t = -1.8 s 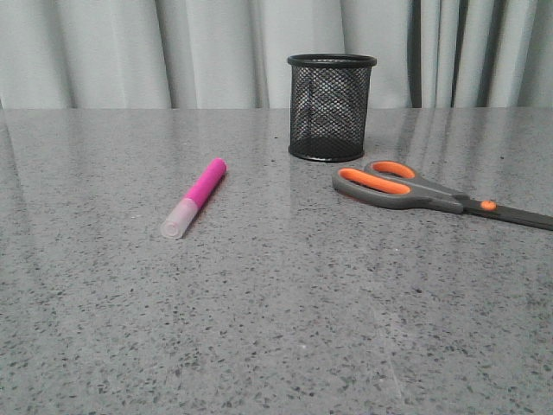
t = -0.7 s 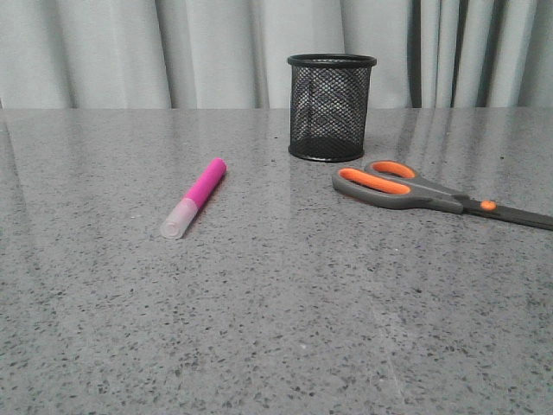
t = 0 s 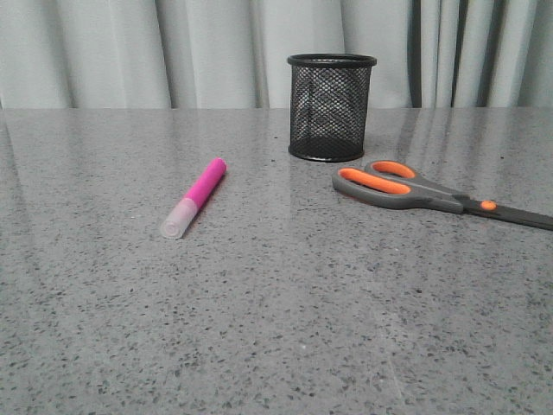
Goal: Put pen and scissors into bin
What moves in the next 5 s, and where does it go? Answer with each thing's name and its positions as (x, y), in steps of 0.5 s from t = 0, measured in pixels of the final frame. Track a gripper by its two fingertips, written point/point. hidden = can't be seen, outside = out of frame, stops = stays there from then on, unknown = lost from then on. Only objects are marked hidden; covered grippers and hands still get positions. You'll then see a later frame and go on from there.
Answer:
pink pen with clear cap: (194, 198) (194, 198) (194, 198) (194, 198) (194, 198) (194, 198) (194, 198) (212, 149) (241, 68) (274, 7) (326, 32)
robot's left gripper: outside outside outside outside outside/(18, 40) (177, 132)/(210, 141) (191, 180)/(222, 194) (197, 190)/(221, 201) (215, 145)/(221, 148) outside outside

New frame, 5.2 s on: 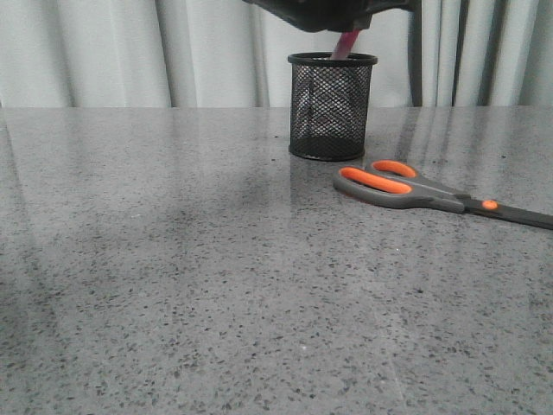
pink pen with clear cap: (347, 41) (332, 80) (329, 93) stops
grey and orange scissors: (439, 195) (439, 195) (439, 195) (439, 195) (439, 195) (439, 195) (439, 195) (439, 195) (439, 194) (440, 192) (433, 57)
robot's left gripper: (379, 17)/(389, 18) (362, 45)/(377, 46) outside outside outside outside stops
robot's right gripper: outside outside outside outside (478, 126)/(511, 123) (447, 184)/(466, 168) (439, 200)/(458, 181) (432, 203)/(451, 182) (436, 206)/(453, 185) (443, 210)/(450, 201) (419, 49)/(431, 44)

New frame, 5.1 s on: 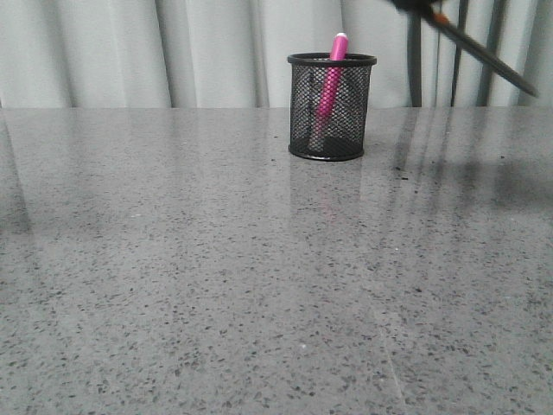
grey and orange scissors: (430, 13) (392, 5) (365, 7) (343, 11) (341, 43) (341, 54) (334, 65) stops
robot's right gripper: outside outside outside outside (332, 32)/(350, 34) (329, 34)/(347, 36) (326, 19)/(353, 22) outside outside outside outside

